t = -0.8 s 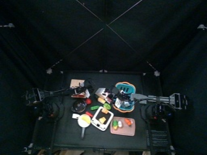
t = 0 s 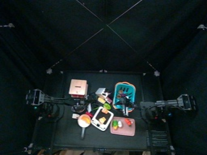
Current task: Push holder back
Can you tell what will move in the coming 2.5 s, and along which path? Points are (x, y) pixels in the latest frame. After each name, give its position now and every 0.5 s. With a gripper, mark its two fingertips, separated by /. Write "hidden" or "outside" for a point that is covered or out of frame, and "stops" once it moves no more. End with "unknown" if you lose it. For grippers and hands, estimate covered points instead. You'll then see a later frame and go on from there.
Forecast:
white knife holder: (103, 93) (103, 93) (103, 93) (102, 92) (102, 89) (101, 87)
left gripper: (98, 110)/(98, 108) (101, 105)/(101, 103) (103, 101)/(103, 99) (103, 97)/(102, 96) (101, 95)/(100, 93) (98, 93)/(97, 91)

